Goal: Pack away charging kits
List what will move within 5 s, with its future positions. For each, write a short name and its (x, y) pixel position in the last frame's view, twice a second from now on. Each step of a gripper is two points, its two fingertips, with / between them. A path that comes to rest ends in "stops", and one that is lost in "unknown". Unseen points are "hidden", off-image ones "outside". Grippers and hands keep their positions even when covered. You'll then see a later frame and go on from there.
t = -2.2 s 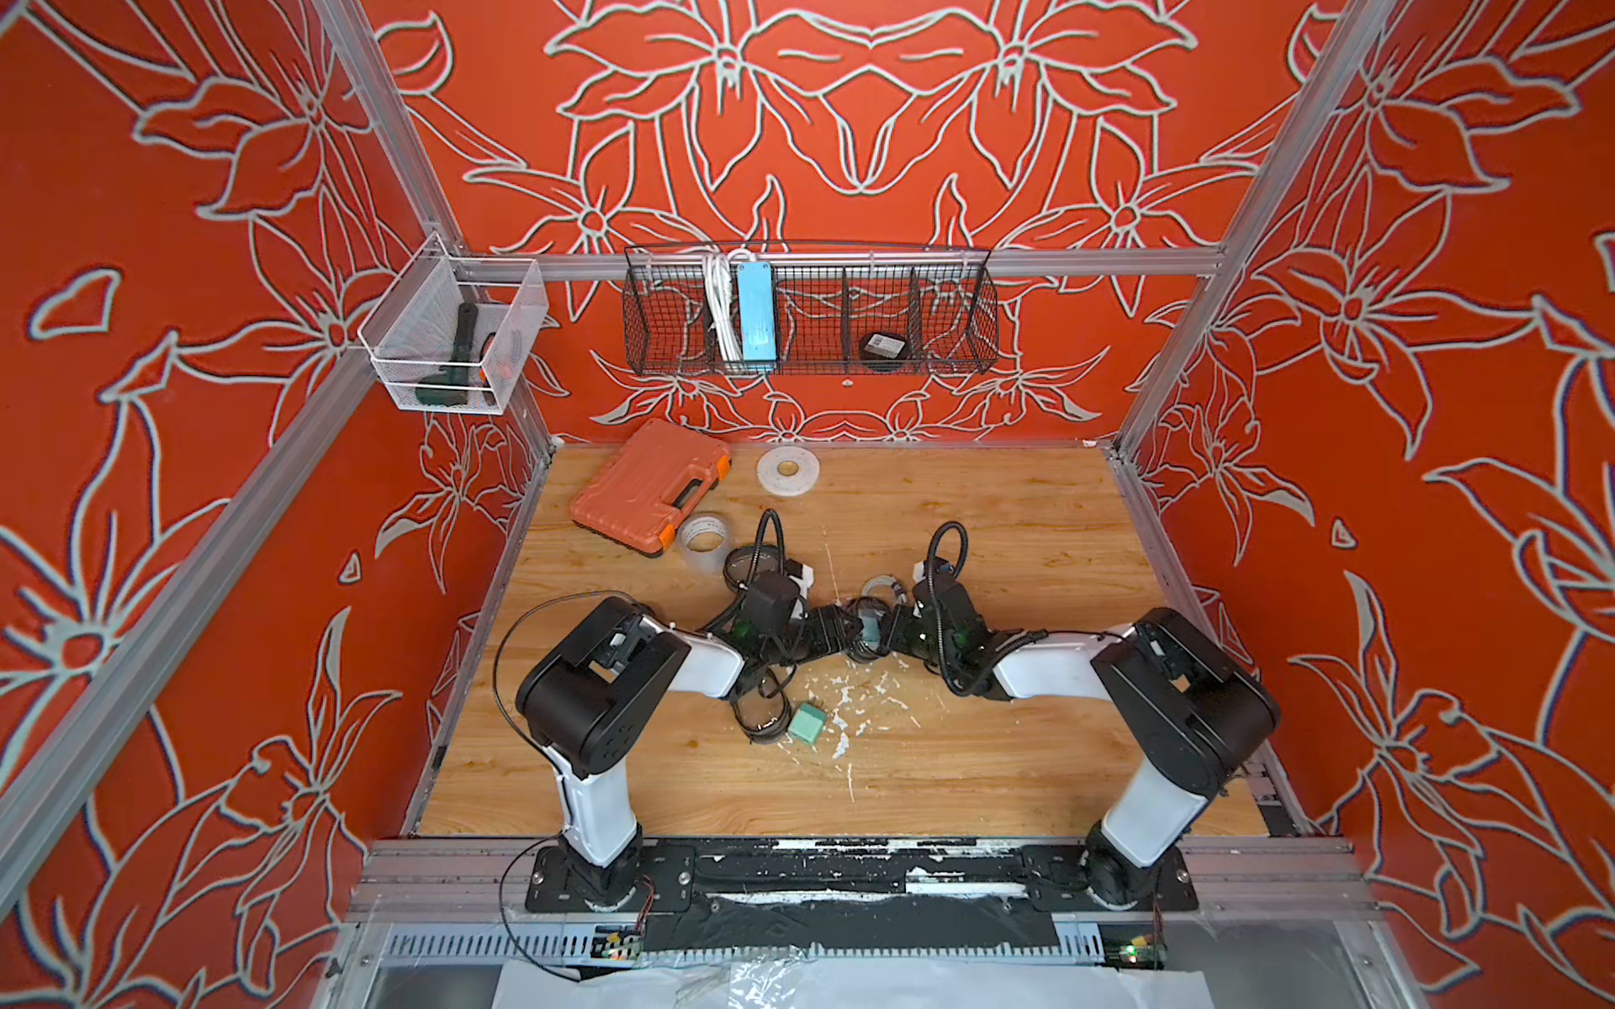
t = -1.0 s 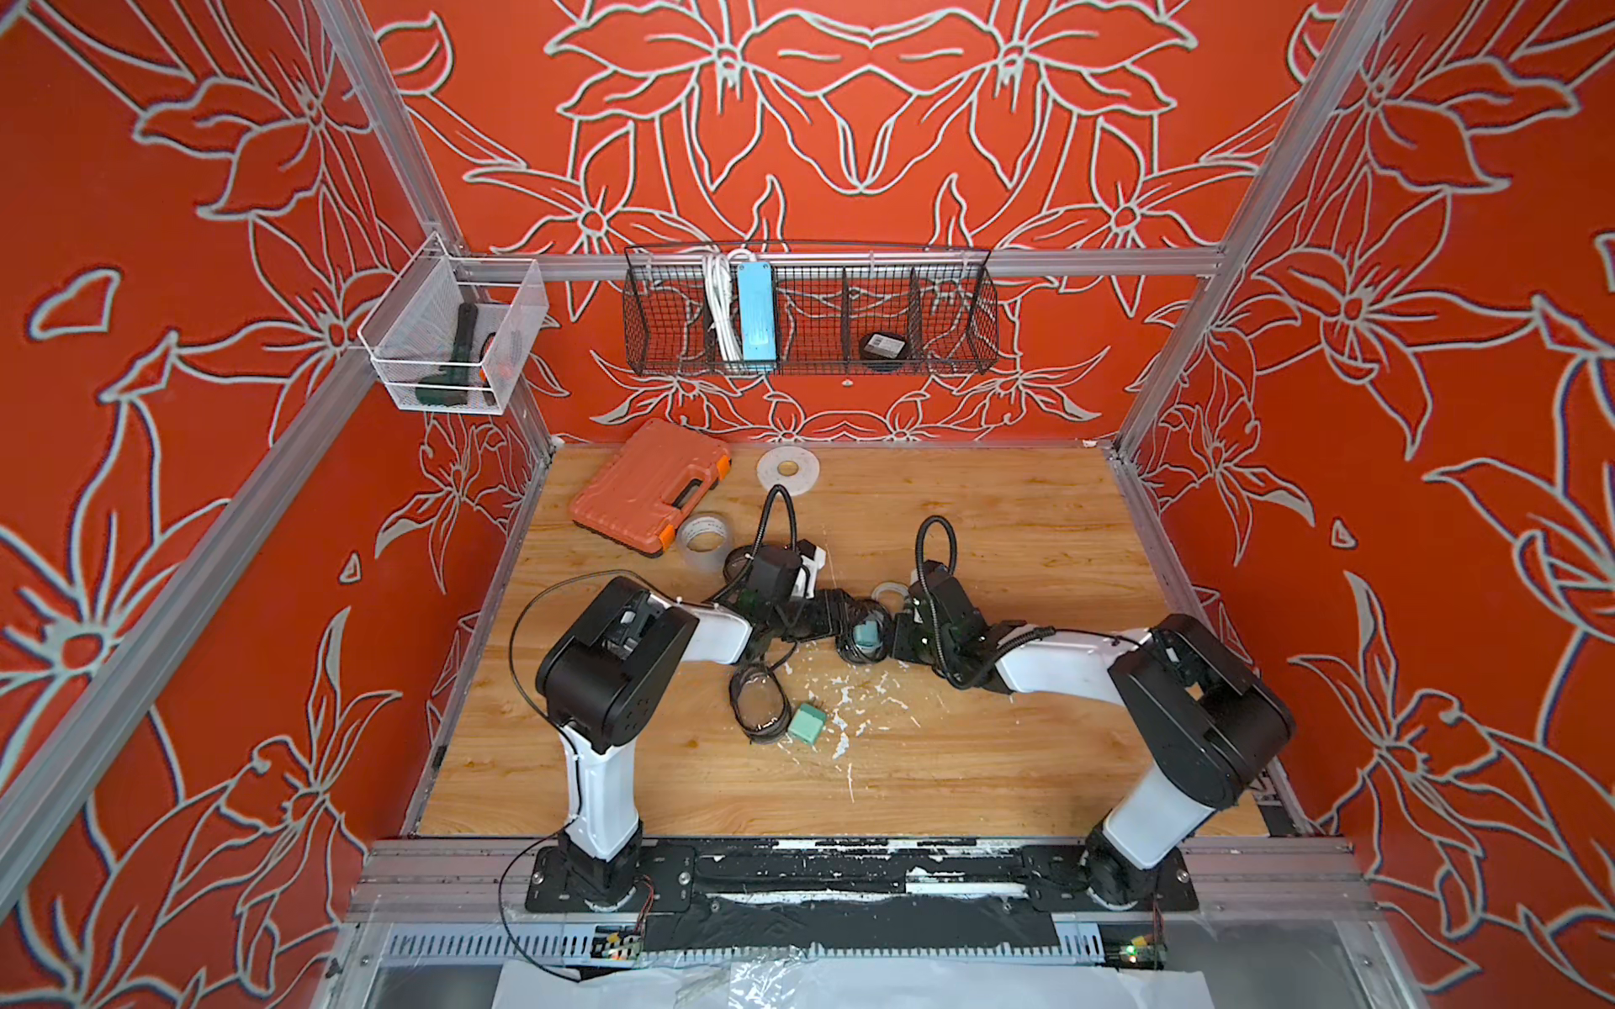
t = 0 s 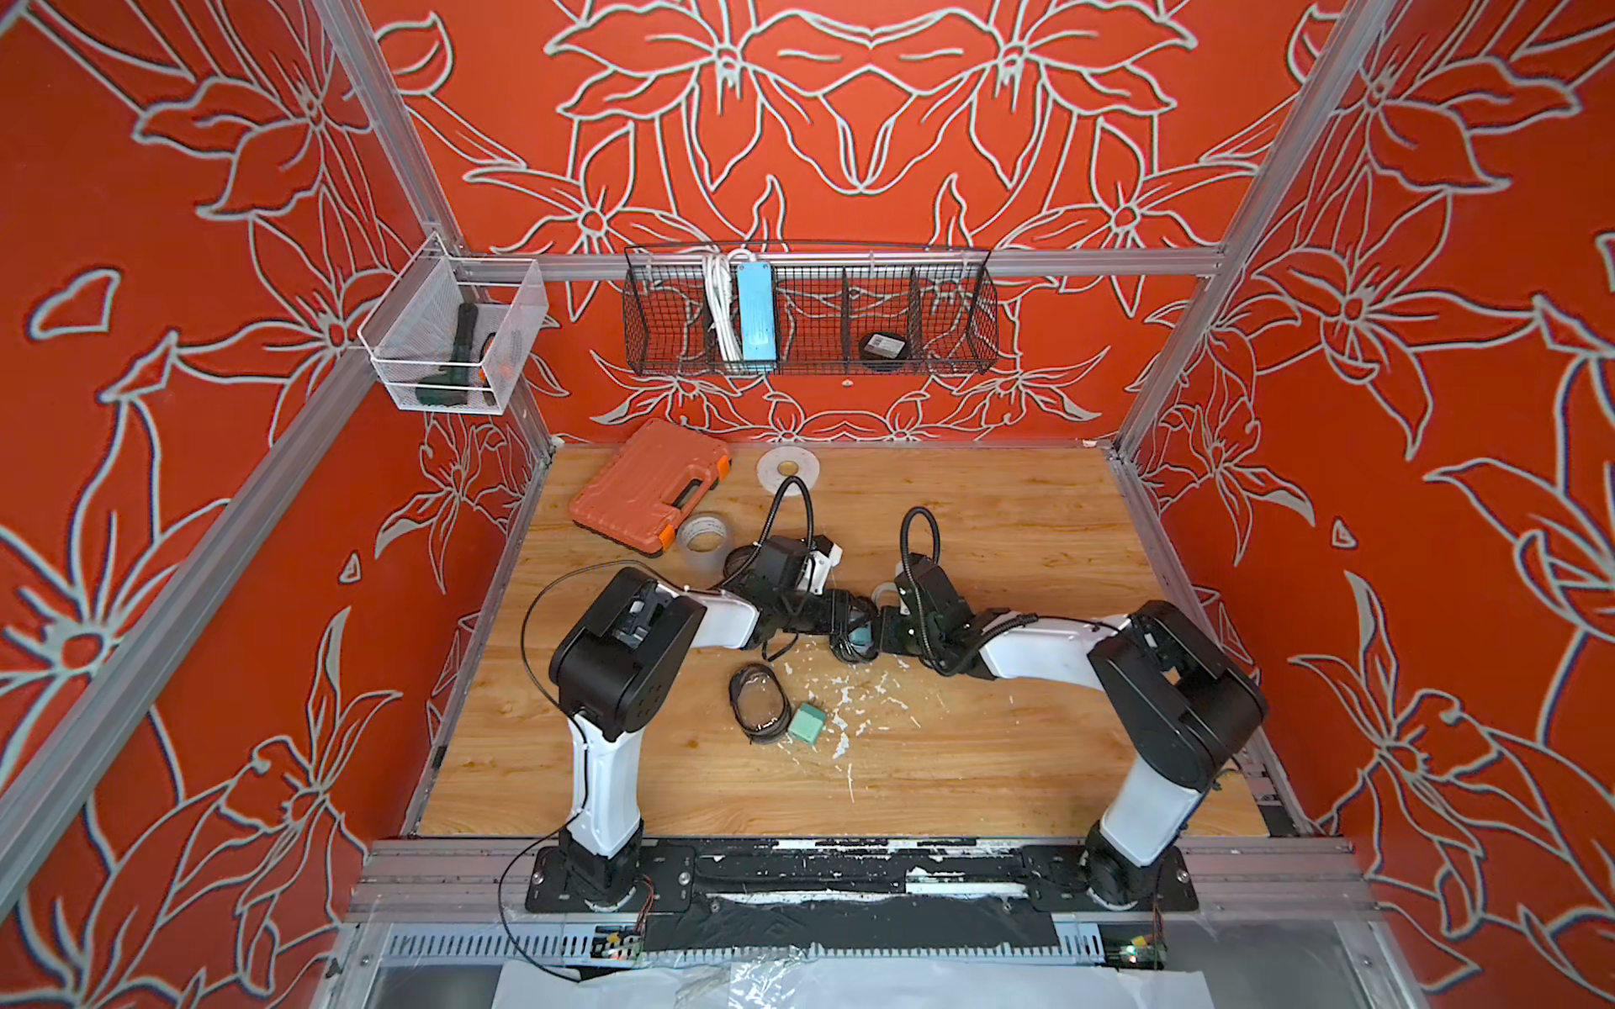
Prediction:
black zip pouch with teal charger: (855, 631) (853, 630) (850, 628) (845, 635) (833, 651) (808, 575) (795, 585) (810, 593) (805, 590) (796, 587) (792, 593)
left gripper: (848, 608)/(843, 623) (847, 607)/(842, 622) (845, 605)/(840, 621) (841, 613)/(836, 628) (830, 631)/(825, 646) (807, 561)/(810, 576) (797, 565)/(807, 583) (807, 580)/(820, 593) (802, 575)/(815, 588) (791, 571)/(804, 584) (787, 576)/(800, 588)
right gripper: (878, 626)/(878, 638) (877, 625)/(877, 637) (876, 623)/(876, 636) (874, 616)/(877, 632) (871, 598)/(881, 623) (877, 617)/(862, 638) (825, 641)/(802, 668) (800, 658)/(777, 674) (800, 651)/(785, 661) (795, 632)/(779, 643) (799, 628)/(789, 635)

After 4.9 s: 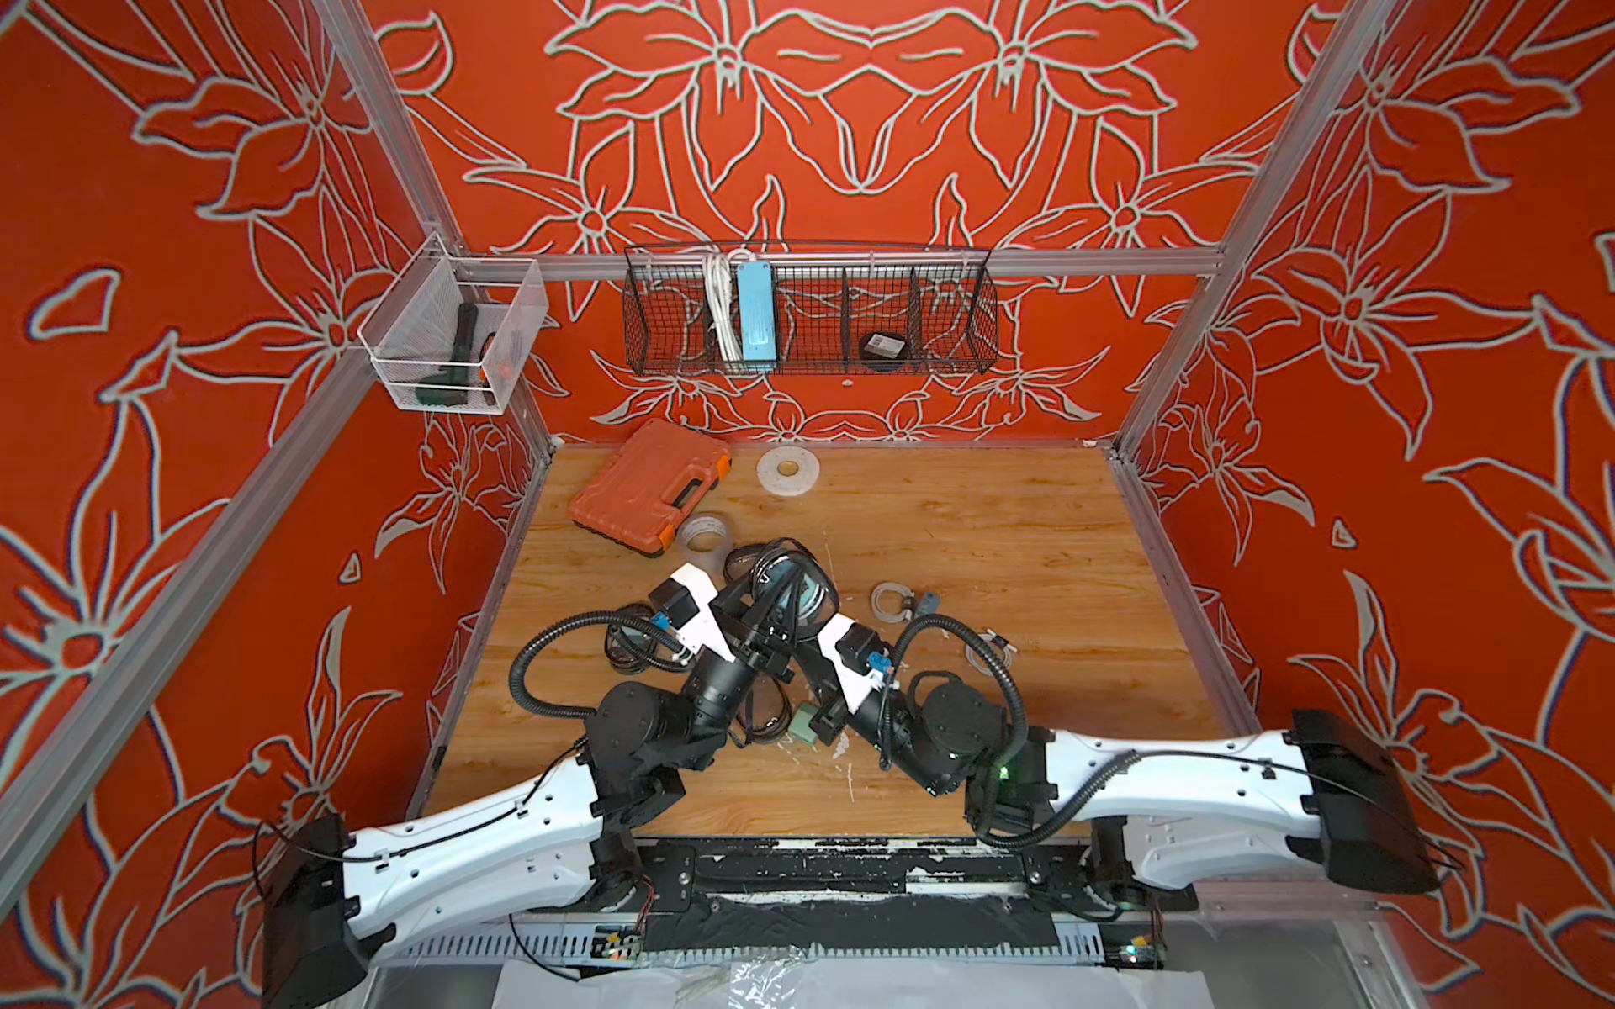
black zip pouch with teal charger: (792, 593) (790, 593) (796, 598) (805, 605) (819, 618) (834, 627) (844, 620) (845, 562) (838, 549) (830, 550) (820, 550)
left gripper: (787, 575)/(800, 588) (787, 578)/(800, 590) (792, 582)/(805, 595) (803, 591)/(814, 603) (822, 604)/(832, 617) (842, 613)/(849, 626) (853, 604)/(859, 617) (845, 603)/(885, 644) (824, 597)/(866, 645) (801, 586)/(843, 634) (780, 565)/(835, 613)
right gripper: (797, 626)/(787, 633) (807, 638)/(797, 643) (833, 627)/(826, 632) (852, 615)/(847, 621) (862, 603)/(857, 608) (874, 588)/(869, 593) (878, 575)/(873, 580) (884, 544)/(879, 551) (880, 532)/(875, 539) (873, 525)/(867, 533) (863, 520)/(858, 527)

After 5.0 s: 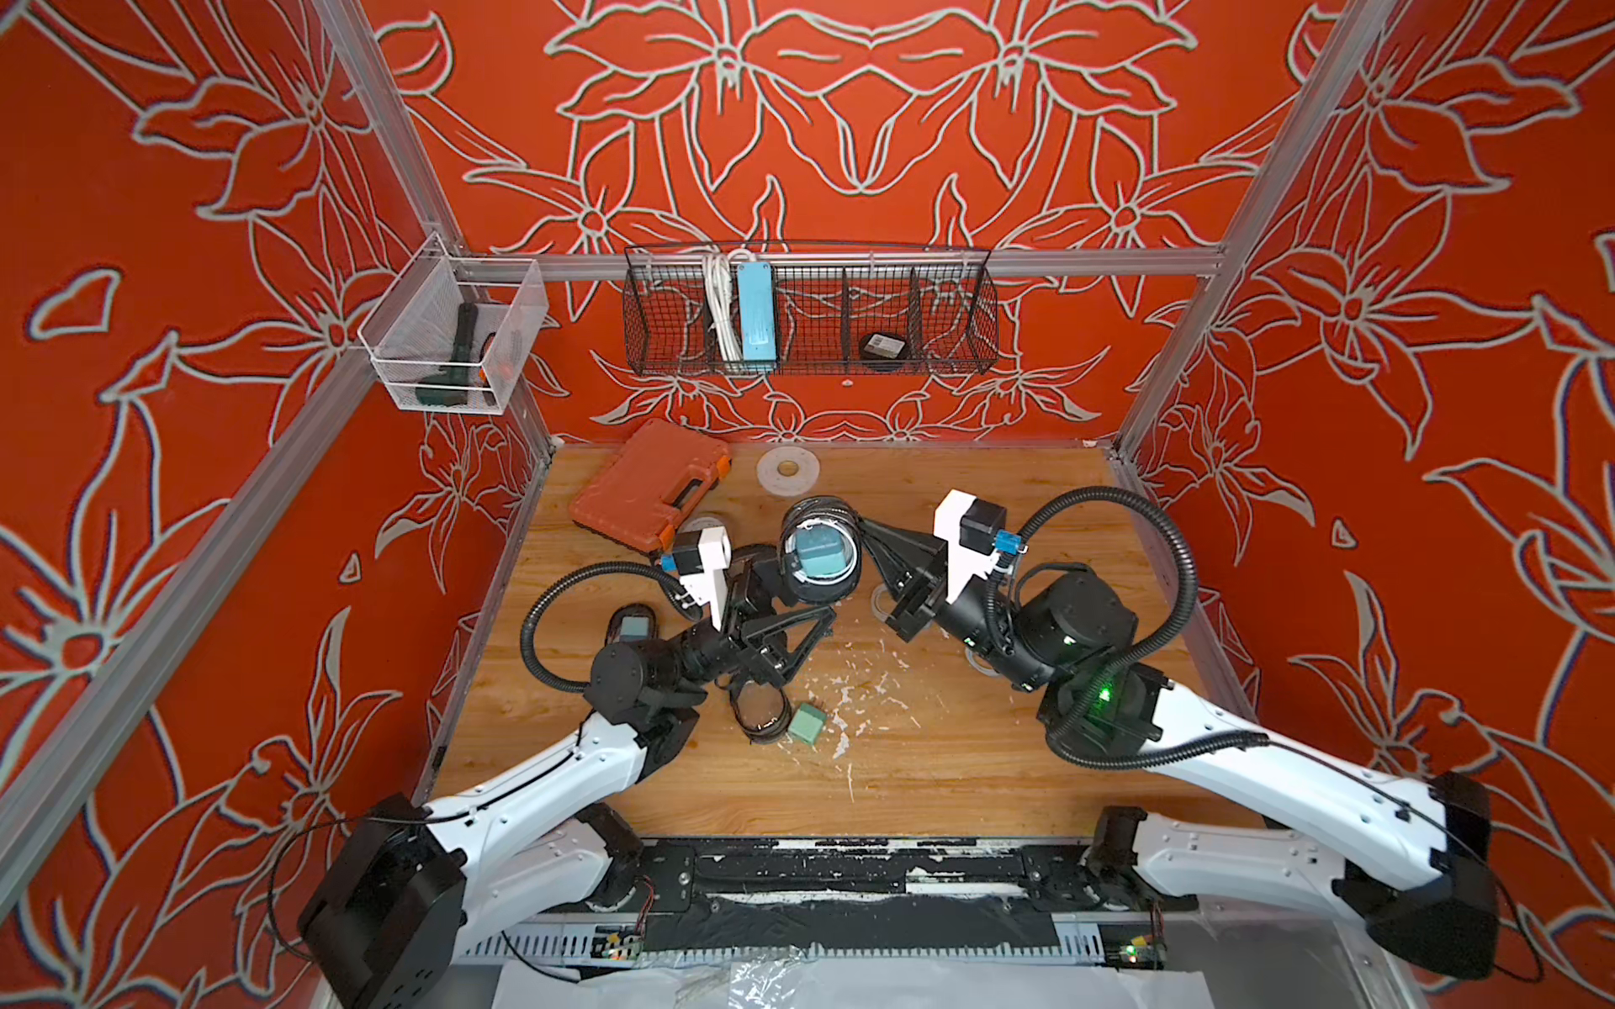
black zip pouch with teal charger: (820, 550) (831, 550) (843, 550) (845, 559) (847, 568) (838, 608) (840, 608) (853, 621) (831, 601) (803, 579) (767, 559)
left gripper: (780, 565)/(835, 613) (796, 554)/(843, 594) (813, 542)/(850, 575) (833, 557)/(857, 581) (854, 572)/(864, 587) (848, 613)/(853, 628) (853, 618)/(858, 631) (858, 631)/(876, 648) (798, 609)/(843, 664) (748, 586)/(808, 646) (728, 562)/(784, 600)
right gripper: (863, 520)/(858, 527) (874, 517)/(869, 525) (886, 515)/(881, 522) (889, 526)/(884, 534) (893, 538)/(888, 545) (883, 568)/(878, 575) (853, 555)/(850, 563) (873, 573)/(871, 580) (859, 546)/(856, 553) (831, 516)/(828, 523) (807, 508)/(805, 516)

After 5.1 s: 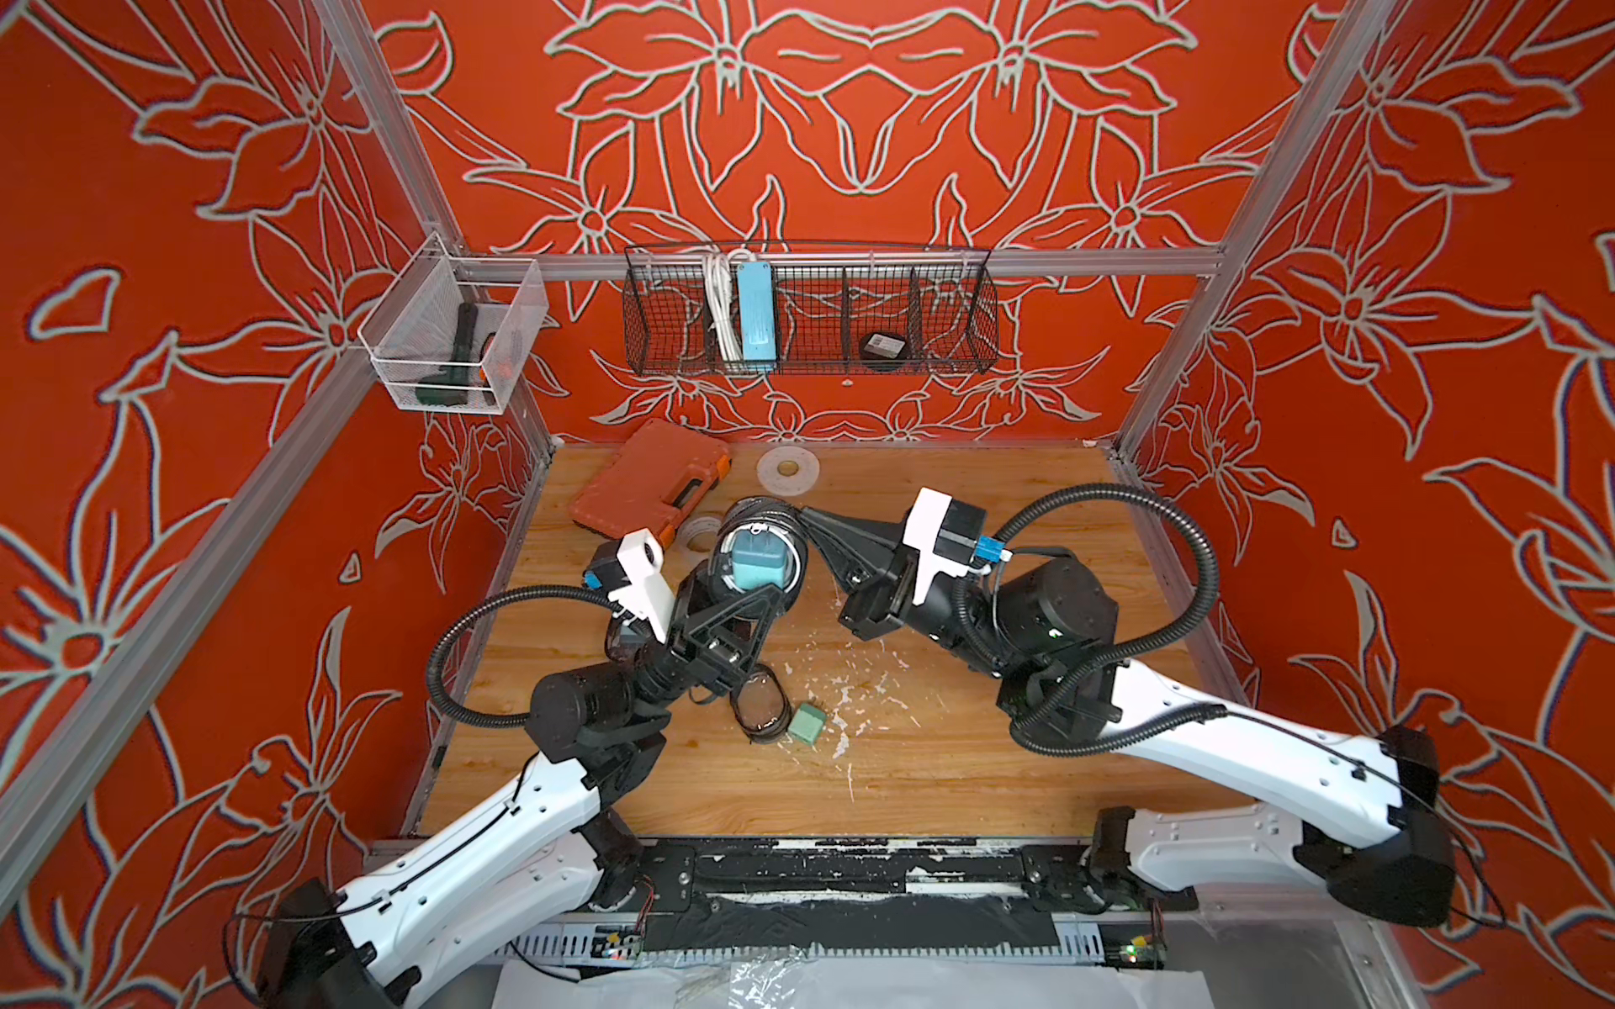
black zip pouch with teal charger: (760, 555) (780, 537) (803, 565) (826, 582) (836, 593) (850, 605) (863, 610) (869, 579) (871, 517) (850, 479) (853, 487)
left gripper: (724, 557)/(780, 590) (770, 557)/(797, 560) (808, 589)/(818, 598) (835, 605)/(841, 618) (846, 618)/(849, 629) (858, 633)/(862, 643) (871, 640)/(876, 650) (862, 603)/(881, 627) (823, 515)/(865, 578) (810, 494)/(860, 530) (843, 497)/(860, 504)
right gripper: (802, 507)/(800, 515) (823, 489)/(820, 497) (854, 521)/(852, 528) (871, 535)/(868, 543) (877, 541)/(877, 549) (884, 550)/(884, 558) (896, 556)/(896, 564) (911, 528)/(910, 536) (926, 472)/(921, 479) (903, 431)/(898, 439) (903, 436)/(898, 444)

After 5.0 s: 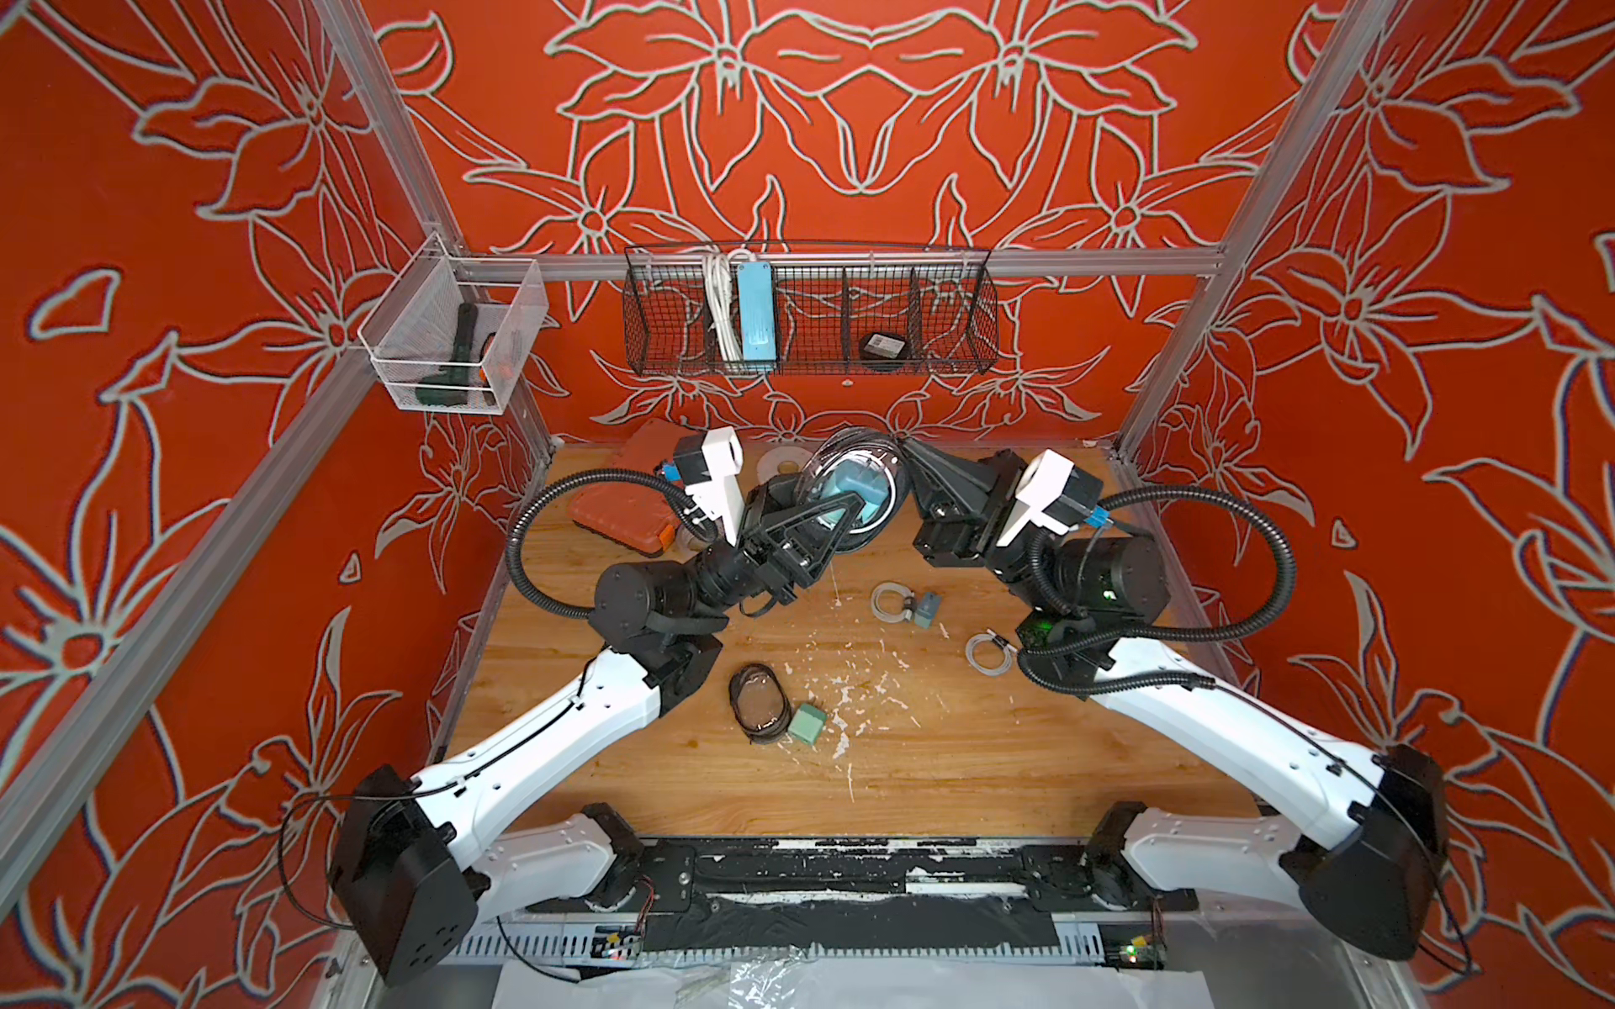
black zip pouch with teal charger: (853, 487) (840, 485) (826, 517) (832, 535) (811, 552) (841, 570) (845, 566) (840, 580) stops
left gripper: (843, 497)/(860, 504) (836, 490)/(847, 500) (829, 520)/(837, 530) (836, 538)/(841, 549) (813, 547)/(815, 560) (833, 565)/(833, 580) (838, 550)/(840, 572) (814, 538)/(837, 562) (762, 593)/(777, 620) (772, 691)/(788, 700) (780, 709)/(800, 706)
right gripper: (903, 436)/(898, 444) (888, 439)/(883, 446) (867, 461)/(864, 468) (868, 471)/(862, 488) (932, 477)/(893, 554) (922, 555)/(929, 606) (925, 558)/(938, 609) (951, 549)/(950, 594) (978, 599)/(970, 639) (1003, 604)/(995, 642) (1007, 598)/(999, 638)

